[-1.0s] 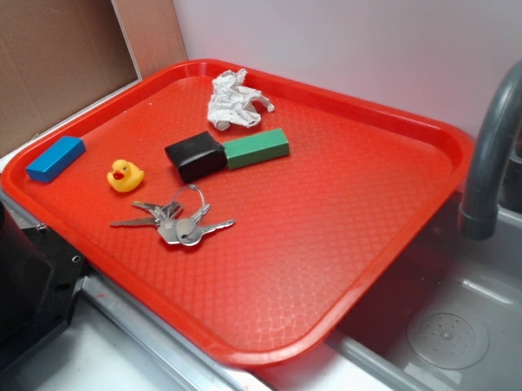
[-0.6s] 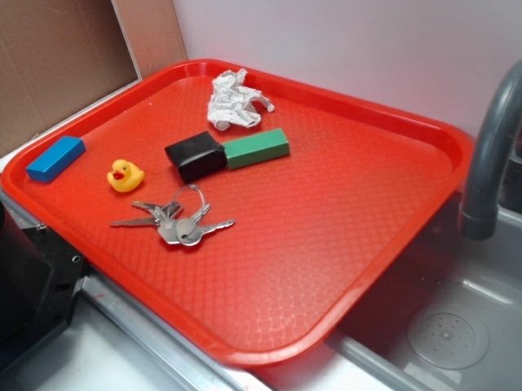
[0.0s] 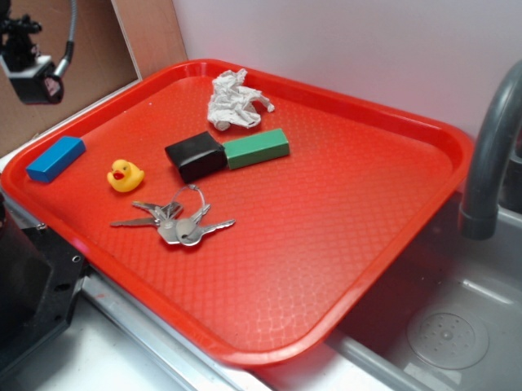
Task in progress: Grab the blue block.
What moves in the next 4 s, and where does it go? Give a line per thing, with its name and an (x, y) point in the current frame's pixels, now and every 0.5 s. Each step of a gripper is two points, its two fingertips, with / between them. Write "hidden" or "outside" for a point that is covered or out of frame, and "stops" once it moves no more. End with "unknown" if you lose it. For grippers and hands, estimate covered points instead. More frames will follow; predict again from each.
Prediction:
blue block: (55, 159) (55, 159) (55, 157) (54, 156) (53, 155) (58, 160) (84, 185) (76, 180) (59, 145)
yellow rubber duck: (126, 177) (126, 177) (129, 178) (131, 177) (132, 177) (134, 178) (138, 184) (139, 183) (160, 184)
black robot gripper: (0, 88)/(41, 99) (8, 149)/(59, 164) (51, 151)/(97, 175) (42, 149)/(87, 172) (34, 147)/(77, 169) (44, 147)/(88, 166) (72, 165)/(113, 179) (70, 159)/(104, 170) (48, 123)/(86, 130)

